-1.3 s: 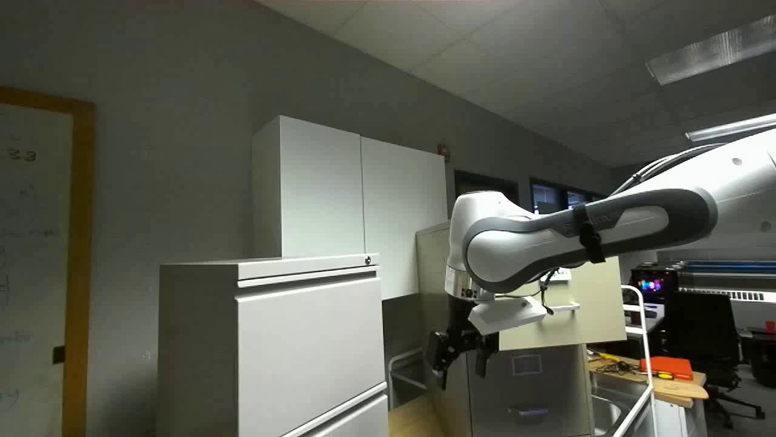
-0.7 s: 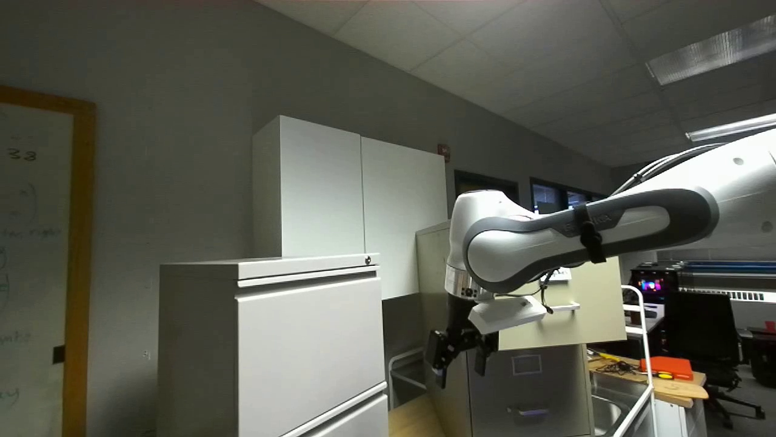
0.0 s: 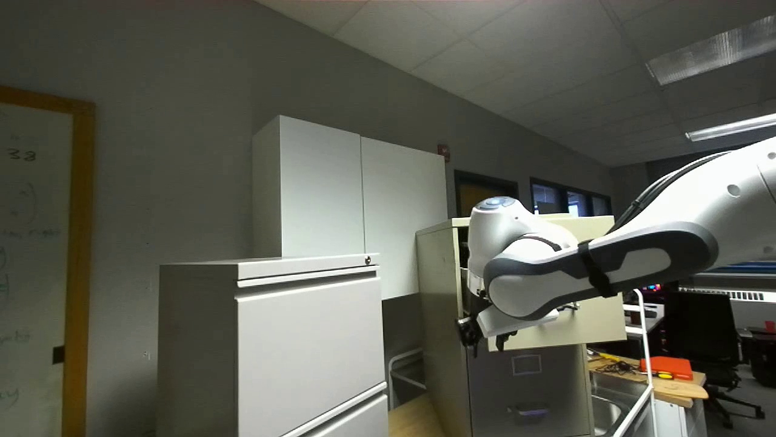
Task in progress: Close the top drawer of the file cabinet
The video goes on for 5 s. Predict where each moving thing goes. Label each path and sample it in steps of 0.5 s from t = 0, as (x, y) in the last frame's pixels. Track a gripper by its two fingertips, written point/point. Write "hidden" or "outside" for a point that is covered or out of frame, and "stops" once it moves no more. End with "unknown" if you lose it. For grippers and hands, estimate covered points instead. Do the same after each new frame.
beige file cabinet drawer: (543, 282) (543, 282) (543, 282) (540, 281) (535, 279) (529, 276) stops
gripper: (499, 348)/(473, 354) (508, 320)/(504, 320) (511, 294)/(511, 294) (508, 293)/(508, 293) (499, 291)/(499, 291) (493, 292)/(492, 292) (491, 295)/(491, 295) (498, 311)/(498, 311) (519, 363)/(519, 363) (520, 371)/(520, 371) (500, 368)/(487, 368)

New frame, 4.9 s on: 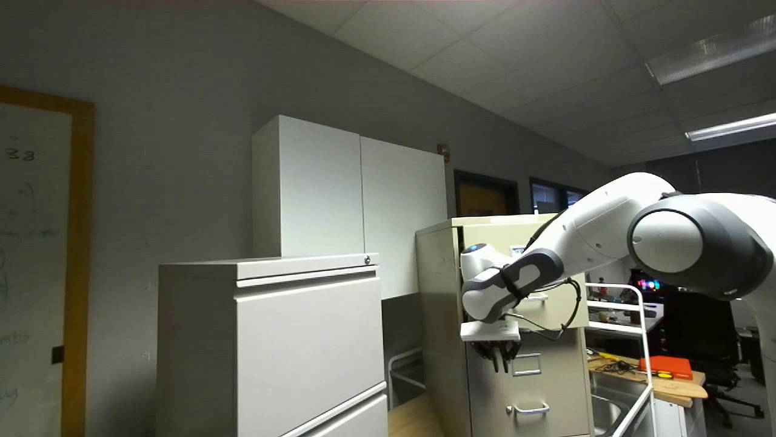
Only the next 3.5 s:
gripper: (509, 369)/(501, 369) (461, 344)/(456, 344) (450, 297)/(450, 297) (488, 278)/(488, 278) stops

